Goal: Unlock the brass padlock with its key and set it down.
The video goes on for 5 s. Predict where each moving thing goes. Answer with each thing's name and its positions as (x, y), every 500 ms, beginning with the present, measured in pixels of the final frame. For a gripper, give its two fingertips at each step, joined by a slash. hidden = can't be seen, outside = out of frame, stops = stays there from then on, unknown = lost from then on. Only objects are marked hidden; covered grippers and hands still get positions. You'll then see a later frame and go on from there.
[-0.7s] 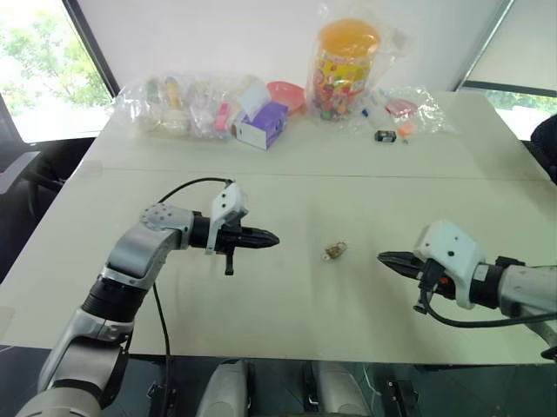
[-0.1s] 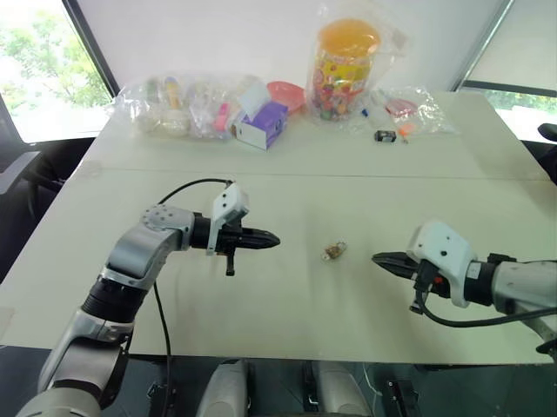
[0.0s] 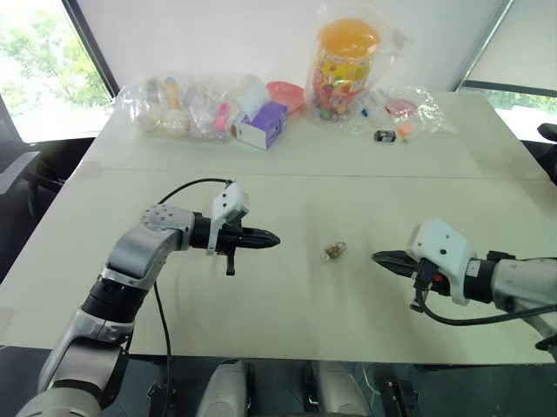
brass padlock: (336, 250) (336, 250) (336, 250) (334, 249) (330, 247) (326, 245) (326, 235) (324, 223) (322, 217) stops
small silver key: (326, 257) (326, 257) (326, 257) (322, 255) (317, 250) (312, 246) (313, 237) (309, 223) (307, 217) stops
left gripper: (280, 242)/(278, 241) (281, 239)/(278, 238) (281, 236)/(278, 235) (281, 235)/(277, 233) (282, 234)/(278, 233) (283, 234)/(279, 232) (294, 230)/(289, 223) (305, 224)/(298, 211) (309, 221)/(302, 207) (309, 217)/(305, 213) (312, 212)/(309, 213)
right gripper: (372, 255)/(371, 258) (356, 241)/(356, 259) (339, 227)/(341, 260) (331, 228)/(333, 258) (327, 233)/(328, 254) (322, 239)/(324, 251) (323, 228)/(322, 242) (321, 215)/(320, 230) (318, 208)/(318, 225) stops

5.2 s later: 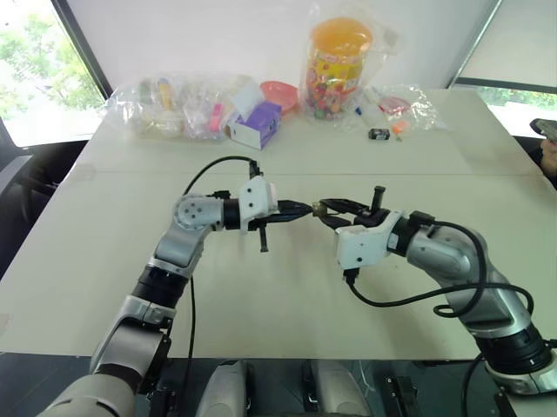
brass padlock: (324, 210) (319, 215) (318, 215) (318, 214) (318, 214) (315, 219) (316, 220) (318, 218) (321, 221) (328, 232) hidden
left gripper: (313, 208)/(311, 211) (313, 225)/(307, 213) (320, 224)/(312, 211) (321, 216)/(315, 210) (320, 215)/(315, 210) (315, 220)/(311, 215) (316, 221)/(312, 216) (318, 218)/(313, 212) (323, 221)/(315, 214) (335, 231)/(323, 223) (343, 238)/(322, 223)
right gripper: (319, 201)/(319, 218) (315, 207)/(315, 224) (314, 206)/(315, 223) (313, 206)/(314, 223) (313, 195)/(311, 236) (323, 199)/(322, 217) (324, 205)/(323, 209) (320, 212)/(319, 216) (333, 226)/(332, 230) (351, 235)/(350, 239) (358, 240)/(356, 243)

